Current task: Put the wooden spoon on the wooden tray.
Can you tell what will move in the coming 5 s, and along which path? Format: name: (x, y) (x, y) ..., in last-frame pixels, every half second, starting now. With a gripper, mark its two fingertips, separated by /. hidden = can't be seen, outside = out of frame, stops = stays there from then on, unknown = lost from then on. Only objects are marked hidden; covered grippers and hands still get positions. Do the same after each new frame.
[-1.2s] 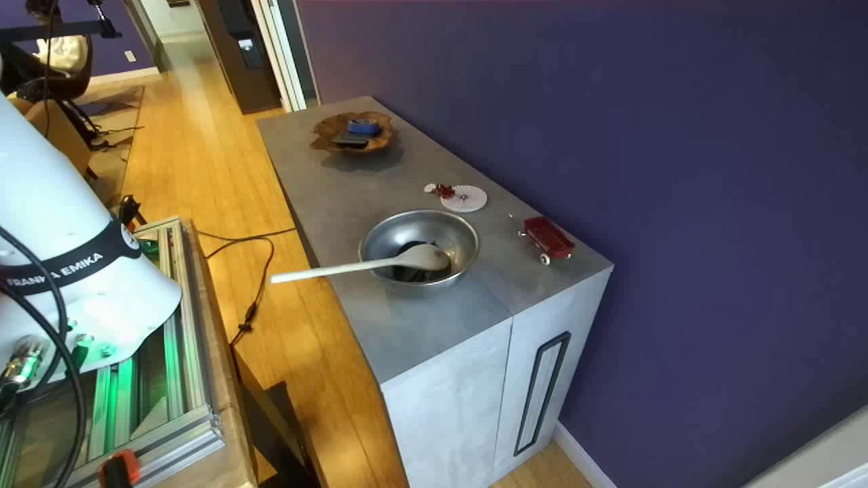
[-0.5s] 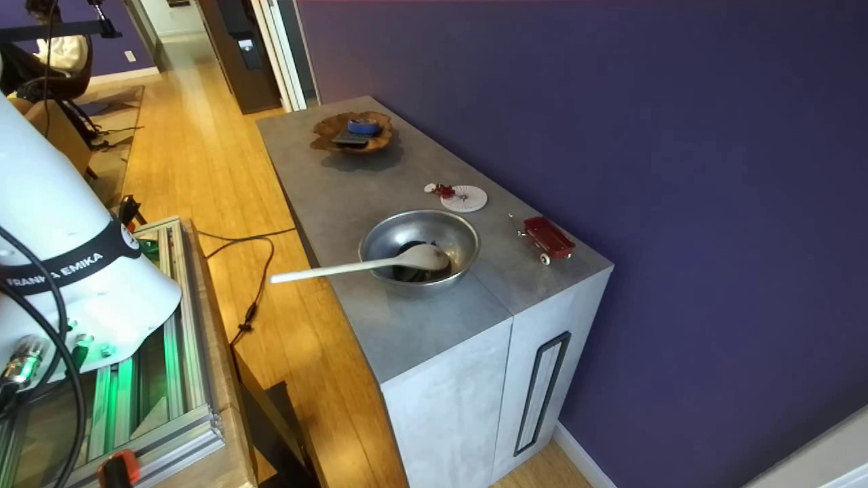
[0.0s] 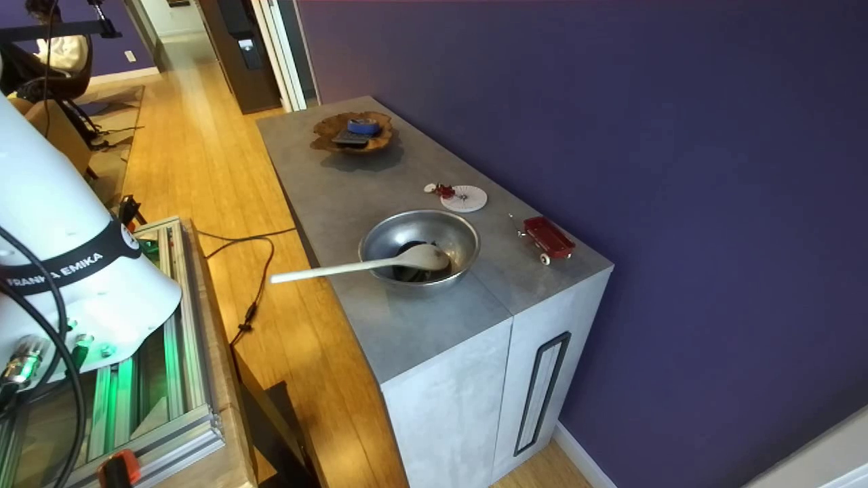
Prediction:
wooden spoon: (368, 266) (368, 266) (368, 266) (368, 266) (368, 266) (367, 264) (366, 262) (363, 246) (353, 177) (341, 150) (347, 150)
gripper: (259, 67)/(260, 54) (318, 119)/(329, 100) (304, 219)/(329, 192) (324, 219)/(334, 190) (375, 259)/(359, 226) (396, 269)/(382, 250) (399, 275)/(391, 265) (391, 259)/(386, 254) (389, 171)/(383, 170) (354, 150)/(347, 150) (361, 150)/(355, 149)

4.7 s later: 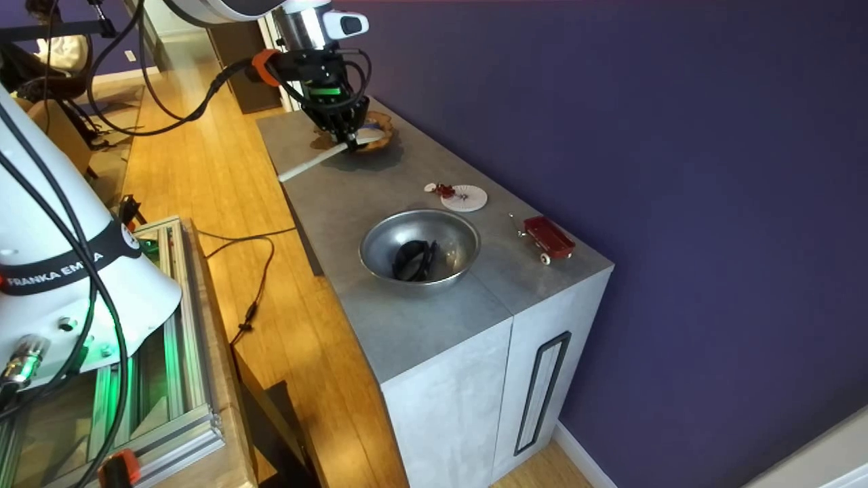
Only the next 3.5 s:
wooden spoon: (336, 150) (351, 151) (354, 155) (347, 146) (340, 137) (334, 129) (350, 125) (359, 129)
gripper: (355, 151)/(348, 151) (368, 150)/(363, 149) (367, 153)/(362, 152) (368, 135)/(365, 132) (391, 121)/(388, 119) (346, 132)/(344, 131) (364, 122)/(362, 121) (373, 132)/(371, 131)

